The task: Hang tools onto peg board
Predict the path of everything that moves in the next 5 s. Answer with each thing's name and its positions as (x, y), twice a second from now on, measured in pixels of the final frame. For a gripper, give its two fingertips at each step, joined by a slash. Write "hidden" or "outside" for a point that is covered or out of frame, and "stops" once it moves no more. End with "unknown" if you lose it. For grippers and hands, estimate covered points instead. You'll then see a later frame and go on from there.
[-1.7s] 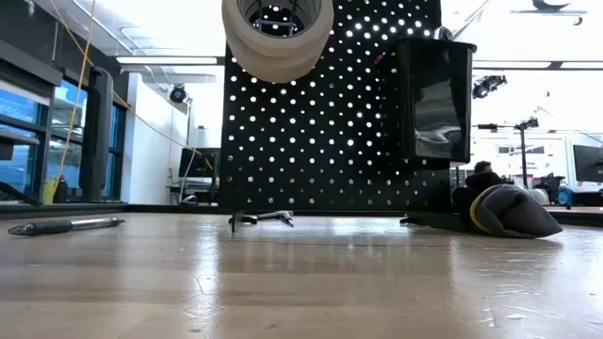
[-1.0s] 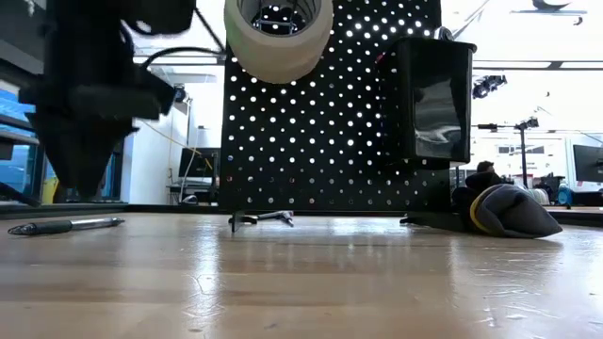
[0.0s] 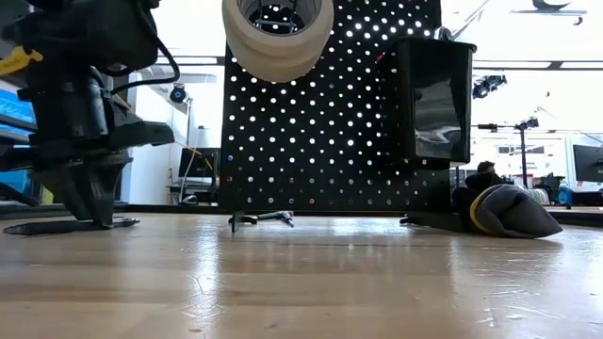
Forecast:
black pen: (71, 226) (147, 233) (223, 239) (284, 245) (284, 245) (284, 245) (284, 245) (284, 245) (284, 245) (292, 249) (307, 257)
left gripper: (106, 227)/(92, 223) outside outside outside (193, 224)/(201, 216) (244, 224)/(243, 220) (295, 223)/(285, 223) (329, 201)/(317, 202) (358, 174)/(346, 173) (369, 181)/(362, 178) (369, 211)/(370, 204)
right gripper: outside outside outside outside outside outside (416, 57)/(411, 49) (431, 64)/(425, 56) (449, 74)/(442, 65) (462, 74)/(454, 64) (472, 66)/(463, 55)

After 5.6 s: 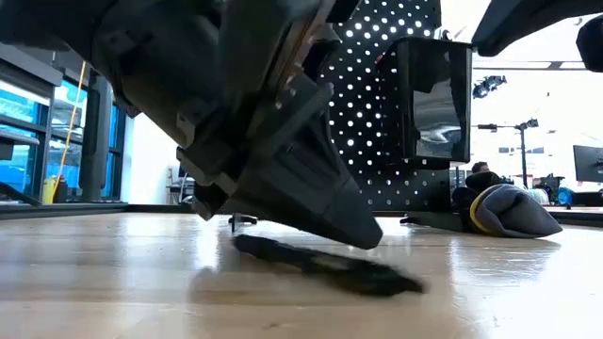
black pen: (325, 266) (320, 260) (314, 255) (309, 250) (288, 248) (288, 248) (288, 248) (290, 247) (316, 263) (342, 278) (347, 282)
left gripper: (369, 248)/(379, 236) (317, 250)/(328, 240) (265, 253)/(277, 243) (213, 256)/(226, 247) (170, 255)/(182, 246) (113, 250)/(126, 237) (74, 246)/(89, 234) outside outside (49, 48)/(57, 40) (73, 105)/(83, 92)
right gripper: (483, 57)/(473, 45) outside outside outside outside (384, 177)/(363, 171) (369, 227)/(342, 218) (368, 252)/(358, 245) (383, 210)/(373, 202) (398, 167)/(388, 159) (394, 225)/(386, 218)

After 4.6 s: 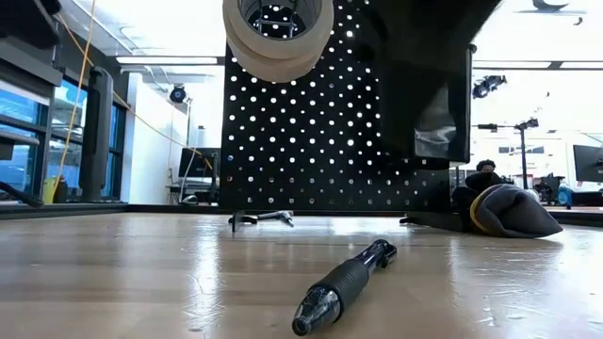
black pen: (347, 282) (347, 282) (328, 292) (330, 304) (353, 313) (360, 322) (320, 332) (320, 332) (320, 332) (358, 322) (421, 305)
left gripper: (49, 48)/(57, 40) (65, 112)/(76, 99) (76, 140)/(89, 123) (128, 187)/(141, 170) (186, 253)/(200, 236) (232, 297)/(247, 281) (214, 270)/(230, 254) (189, 266)/(207, 250) (224, 280)/(241, 264) (228, 228)/(238, 212) (162, 100)/(170, 90)
right gripper: (401, 158)/(391, 151) (376, 225)/(370, 219) (393, 248)/(387, 241) (466, 275)/(455, 267) (530, 295)/(512, 286) (562, 292)/(542, 282) (501, 226)/(489, 217) outside (601, 337)/(588, 334) outside outside

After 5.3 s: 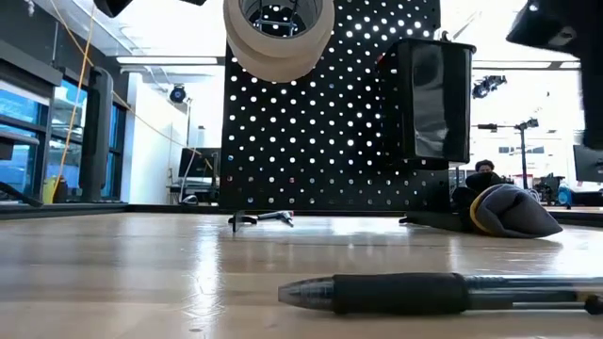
black pen: (462, 294) (462, 294) (504, 313) hidden hidden hidden hidden hidden hidden hidden hidden

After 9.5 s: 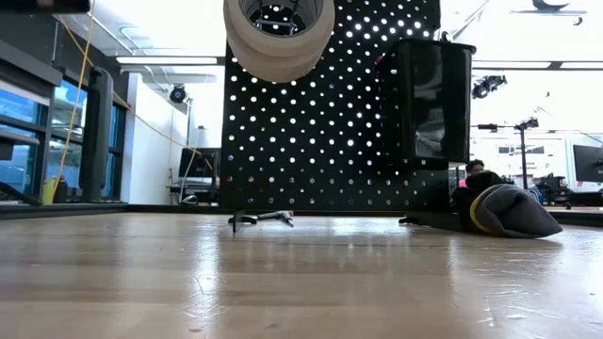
black pegboard with bin and tape: (334, 105) (334, 105) (334, 105) (333, 105) (331, 105) (327, 105) (322, 105) (304, 105) (281, 105) (264, 105) (264, 105)
left gripper: outside (139, 26)/(144, 20) (147, 46)/(153, 40) (168, 59)/(173, 53) (183, 73)/(187, 68) (168, 91)/(173, 85) (165, 93)/(171, 88) (154, 98)/(159, 93) (139, 105)/(145, 99) (124, 112)/(130, 106) (114, 112)/(121, 106)
right gripper: outside outside (577, 161)/(571, 153) (480, 116)/(476, 111) (445, 107)/(441, 103) (435, 112)/(431, 108) (426, 114)/(422, 109) (415, 115)/(412, 111) (404, 117)/(401, 112) (411, 128)/(407, 123) (446, 173)/(440, 170)

